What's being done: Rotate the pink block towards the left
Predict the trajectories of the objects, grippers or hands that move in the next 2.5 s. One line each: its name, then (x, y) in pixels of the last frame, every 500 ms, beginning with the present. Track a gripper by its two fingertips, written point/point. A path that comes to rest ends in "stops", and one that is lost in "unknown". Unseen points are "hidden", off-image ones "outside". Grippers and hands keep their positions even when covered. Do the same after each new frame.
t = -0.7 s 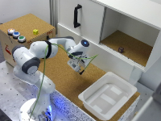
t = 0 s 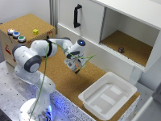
gripper: (78, 66)/(72, 60) (75, 64)/(70, 58) (74, 64)/(70, 59) (76, 66)/(72, 60) (76, 66)/(73, 62) (76, 64)/(74, 62)

